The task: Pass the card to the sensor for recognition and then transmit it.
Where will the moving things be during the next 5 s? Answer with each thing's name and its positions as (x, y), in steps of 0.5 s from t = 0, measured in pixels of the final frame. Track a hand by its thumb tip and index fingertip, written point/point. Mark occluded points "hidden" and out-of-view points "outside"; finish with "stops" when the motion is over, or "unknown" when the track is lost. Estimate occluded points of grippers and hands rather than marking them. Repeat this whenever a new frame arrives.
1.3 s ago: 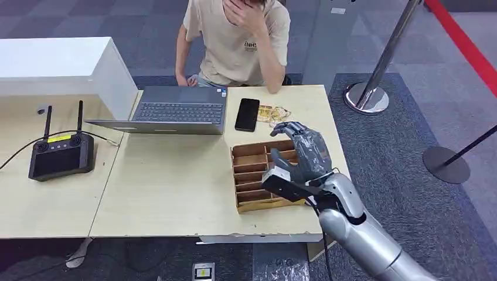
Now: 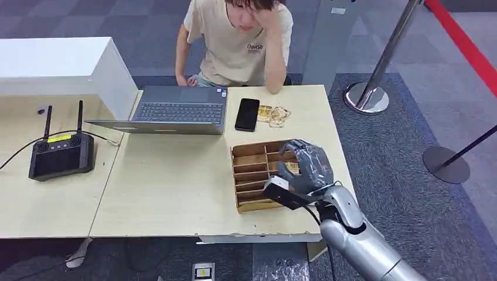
five-fingered robot hand: (280, 163)/(281, 151) (281, 166)/(282, 155) (283, 170)/(283, 159) (285, 173)/(283, 162) (285, 173)/(284, 164) (286, 173)/(285, 165) (288, 174)/(286, 167) (290, 175)/(288, 167) (292, 176)/(290, 166) (294, 177)/(292, 167) (297, 176)/(296, 168)
human hand on the right: (272, 10)/(257, 2) (272, 8)/(256, 2) (272, 6)/(254, 1) (273, 5)/(253, 0) (273, 5)/(259, 0) (273, 5)/(265, 0) stops

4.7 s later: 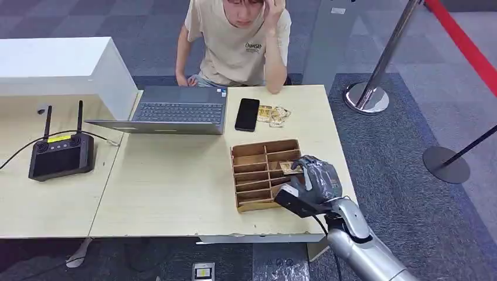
small gold card: (291, 167) (291, 167) (293, 168) (293, 168) (288, 143) (283, 102) (270, 83) (265, 94) (268, 104) (253, 77) (232, 41)
five-fingered robot hand: (294, 177)/(293, 168) (299, 176)/(298, 168) (303, 174)/(302, 167) (304, 172)/(303, 166) (303, 151)/(303, 144) (300, 110)/(300, 104) (287, 86)/(287, 79) (274, 90)/(277, 86) (275, 97)/(280, 92) (297, 113)/(310, 99) (325, 132)/(344, 106)
human hand on the right: (270, 6)/(264, 0) (270, 6)/(265, 0) (270, 6)/(264, 0) (270, 7)/(265, 0) (270, 9)/(267, 1) (284, 23)/(290, 20) (281, 53)/(263, 71) (271, 72)/(258, 97) (271, 85)/(268, 111) (257, 66)/(256, 80) (239, 39)/(238, 38)

